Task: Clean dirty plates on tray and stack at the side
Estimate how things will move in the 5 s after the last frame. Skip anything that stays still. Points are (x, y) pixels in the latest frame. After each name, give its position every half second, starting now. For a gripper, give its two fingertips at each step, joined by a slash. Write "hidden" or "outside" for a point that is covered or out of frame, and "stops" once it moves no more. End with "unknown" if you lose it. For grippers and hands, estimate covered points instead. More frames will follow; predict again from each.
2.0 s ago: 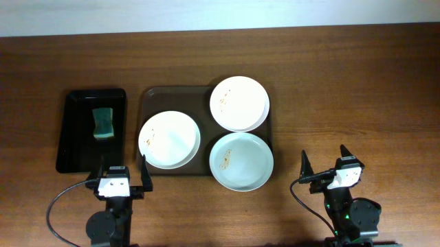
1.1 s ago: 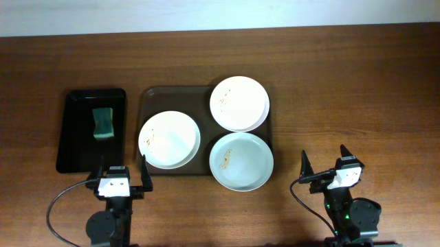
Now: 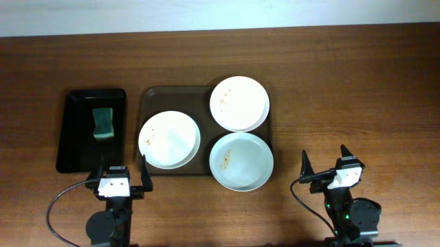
robot's left gripper: (104, 158)/(142, 156) (101, 155)/(140, 153) (94, 142)/(138, 144) (84, 90)/(129, 93) (87, 68)/(128, 66) (88, 78)/(128, 74) (74, 95)/(112, 84) (80, 99)/(117, 89) (87, 104)/(119, 95) (91, 113)/(119, 105) (90, 119)/(112, 113)
robot's right gripper: (305, 151)/(341, 146) (305, 151)/(340, 146) (309, 149)/(347, 140) (296, 112)/(331, 94) (226, 94)/(253, 81) (181, 117)/(203, 108) (193, 125)/(206, 123) (188, 131)/(199, 129) (194, 134)/(194, 134) stops

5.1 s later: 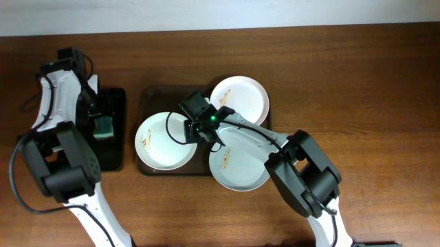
green and yellow sponge: (103, 123) (103, 123) (102, 120) (93, 111) (88, 105) (88, 103) (101, 101) (134, 110) (155, 124) (160, 139) (157, 120)
white plate: (166, 141) (166, 141) (166, 141) (166, 141) (166, 141) (166, 141) (165, 140) (168, 136) (173, 133) stops
robot's left gripper: (91, 121)/(113, 116) (102, 124)/(108, 122) (104, 119)/(104, 119) (90, 102)/(90, 102) (90, 102)/(90, 102) (89, 99)/(89, 99) (92, 98)/(92, 98) (141, 114)/(141, 114) (160, 121)/(160, 121) (163, 137)/(163, 137) (159, 117)/(159, 117)
robot's right gripper: (194, 133)/(195, 133) (194, 133)/(195, 133) (194, 133)/(195, 133) (194, 133)/(195, 133) (194, 133)/(195, 133) (195, 133)/(195, 132) (194, 132)/(195, 132) (198, 130)/(198, 130) (203, 129)/(203, 129) stops

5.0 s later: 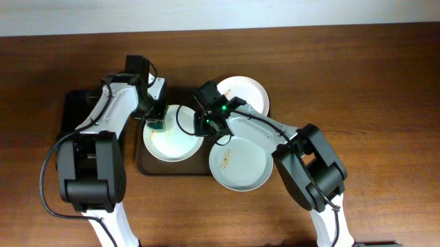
green and yellow sponge: (157, 120) (155, 139) (162, 143) (157, 141) (164, 127) (154, 134) (160, 132) (165, 130) (160, 126) (163, 129) (159, 119)
white plate: (173, 133) (173, 137) (173, 134) (173, 134) (173, 133) (173, 134) (173, 133) (173, 132) (172, 134) (171, 134) (175, 124)
robot's left gripper: (159, 117)/(159, 117) (159, 140)/(159, 140) (162, 119)/(162, 119) (155, 133)/(155, 133) (167, 119)/(167, 119) (154, 139)/(154, 139) (163, 128)/(163, 128) (171, 136)/(171, 136) (162, 111)/(162, 111) (159, 138)/(159, 138) (161, 117)/(161, 117)

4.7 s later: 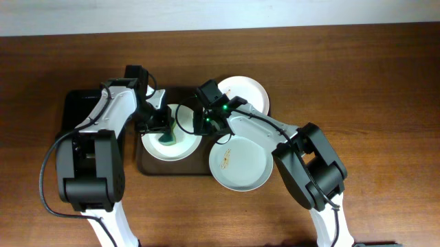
green and yellow sponge: (168, 132) (153, 110) (137, 87) (131, 78) stops
white plate: (171, 132) (178, 118) (184, 103) (192, 89) (195, 78) (197, 72) (196, 82) (204, 112) (281, 100) (329, 118) (331, 125)
robot's left gripper: (169, 131)/(169, 131) (142, 85)/(142, 85) (130, 77)/(130, 77) stops
robot's right gripper: (200, 128)/(200, 128) (205, 127)/(205, 127) (213, 100)/(214, 100) (227, 89)/(227, 89) (217, 80)/(218, 80) (220, 80)/(220, 80) (218, 82)/(218, 82) (222, 102)/(222, 102) (328, 101)/(328, 101) (353, 139)/(353, 139) (348, 130)/(365, 148)

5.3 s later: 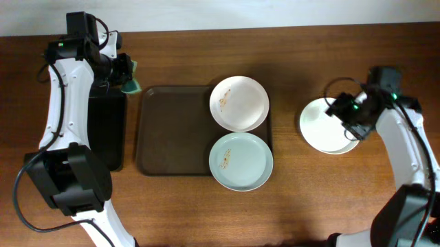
green and yellow sponge: (131, 78) (131, 78) (131, 78) (131, 78) (131, 78) (131, 78) (134, 83) (150, 96) (163, 124) (174, 135) (177, 136)
pale blue plate: (241, 161) (241, 161) (239, 162) (226, 157) (192, 132) (187, 145) (187, 144) (182, 137) stops
robot's left gripper: (129, 77)/(129, 77) (129, 77)/(129, 77) (129, 77)/(129, 77) (129, 76)/(129, 76) (129, 77)/(129, 77) (129, 77)/(129, 77) (130, 79)/(130, 79) (150, 94)/(150, 94) (169, 129)/(169, 129) (185, 138)/(185, 138) (157, 134)/(157, 134)
robot's right gripper: (329, 112)/(349, 128) (265, 165)/(282, 170) (260, 172)/(270, 175) (261, 172)/(261, 172) (222, 135)/(222, 135) (212, 145)/(219, 146) (211, 142)/(217, 142) (211, 138)/(211, 138) stops

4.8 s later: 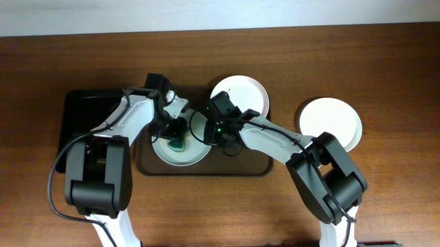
green and yellow sponge: (178, 139) (176, 133) (175, 127) (176, 126) (182, 131) (168, 134) (149, 115) (182, 115) (188, 128) (178, 123) (159, 100)
robot's left gripper: (180, 138)/(180, 138) (161, 129)/(161, 129) (186, 113)/(186, 113) (170, 135)/(170, 135) (187, 136)/(187, 136) (170, 130)/(170, 130) (149, 123)/(149, 123) (185, 115)/(185, 115) (192, 130)/(192, 130) (175, 120)/(175, 120) (162, 107)/(162, 107)

